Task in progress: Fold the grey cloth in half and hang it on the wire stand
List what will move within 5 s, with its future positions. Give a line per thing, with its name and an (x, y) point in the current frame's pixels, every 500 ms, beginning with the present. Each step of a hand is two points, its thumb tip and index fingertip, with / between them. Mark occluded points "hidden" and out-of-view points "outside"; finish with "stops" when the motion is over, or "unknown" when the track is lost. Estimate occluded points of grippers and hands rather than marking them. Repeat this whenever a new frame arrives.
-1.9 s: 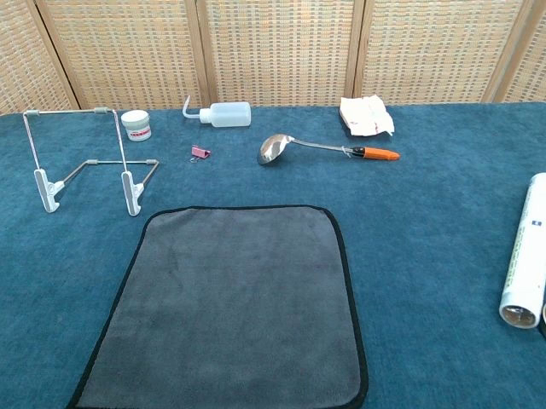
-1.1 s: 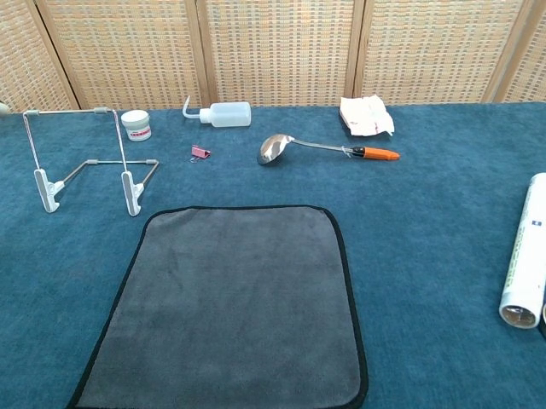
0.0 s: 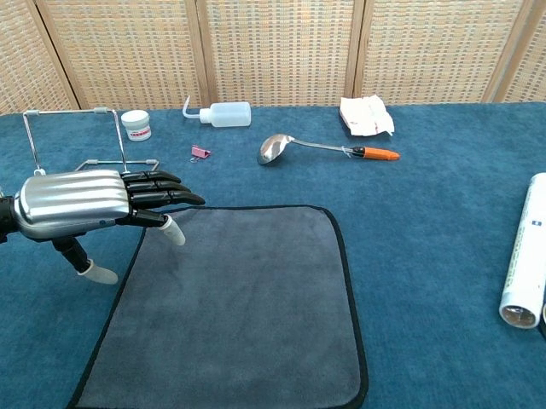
grey and blue cloth: (232, 302) (232, 302) (232, 302) (232, 302) (232, 302) (232, 302) (234, 302) (242, 304) (257, 304) (278, 303) (289, 303)
five-fingered robot hand: (117, 279)/(182, 244) (119, 284)/(183, 251) (119, 291)/(180, 262) (128, 289)/(176, 273) (136, 284)/(171, 278) (140, 278)/(156, 280) (148, 270)/(154, 275) (184, 266)/(192, 271) (231, 264)/(240, 269) (284, 265)/(293, 270) (314, 271)/(322, 275)

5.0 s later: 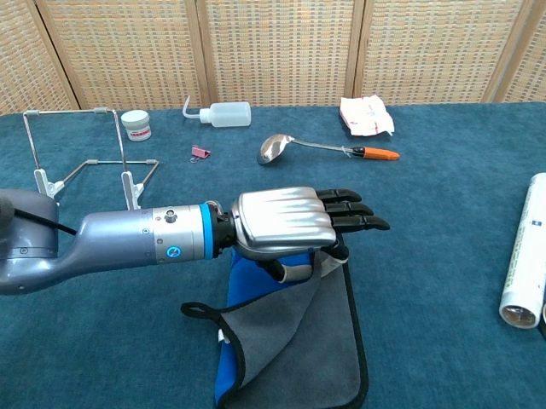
five-fingered robot hand: (314, 271)/(322, 275) (318, 273)/(377, 245) (296, 260)/(378, 217) (229, 258)/(284, 234) (197, 303)/(253, 285) (199, 317)/(253, 303) (203, 317)/(248, 308) (211, 312)/(232, 311) (237, 302)/(244, 305) (297, 302)/(303, 305) (364, 325)/(370, 330)

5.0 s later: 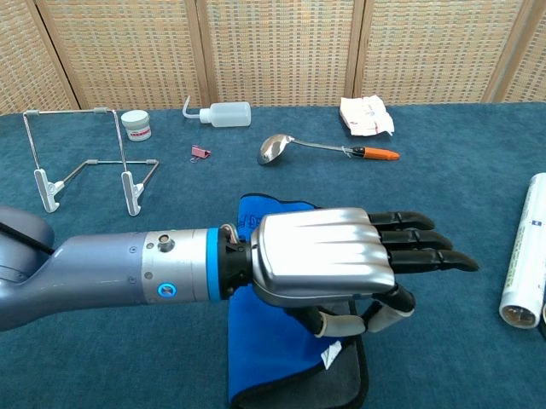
grey and blue cloth: (294, 304) (294, 305) (293, 305) (293, 305) (293, 305) (293, 305) (293, 306) (293, 305) (293, 304) (293, 304) (289, 289)
five-fingered robot hand: (364, 325)/(370, 330) (377, 352)/(512, 306) (338, 255)/(422, 201) (265, 203)/(298, 168) (247, 203)/(270, 173) (247, 211)/(266, 185) (248, 219)/(264, 198) (247, 221)/(254, 204) (245, 223)/(248, 207) (246, 219)/(247, 206) (248, 192)/(251, 179)

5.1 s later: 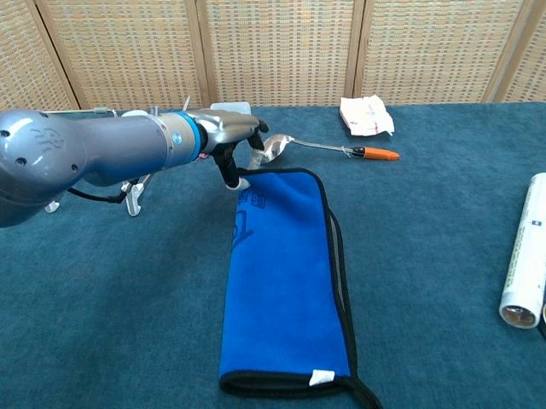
grey and blue cloth: (288, 285) (262, 199) (218, 117) (142, 89) (85, 93) (75, 108) (76, 124) (72, 139) (71, 146) (83, 147) (82, 147)
five-fingered robot hand: (249, 185)/(252, 172) (232, 105)/(235, 92) (195, 33)/(197, 18) outside outside outside outside outside outside outside outside

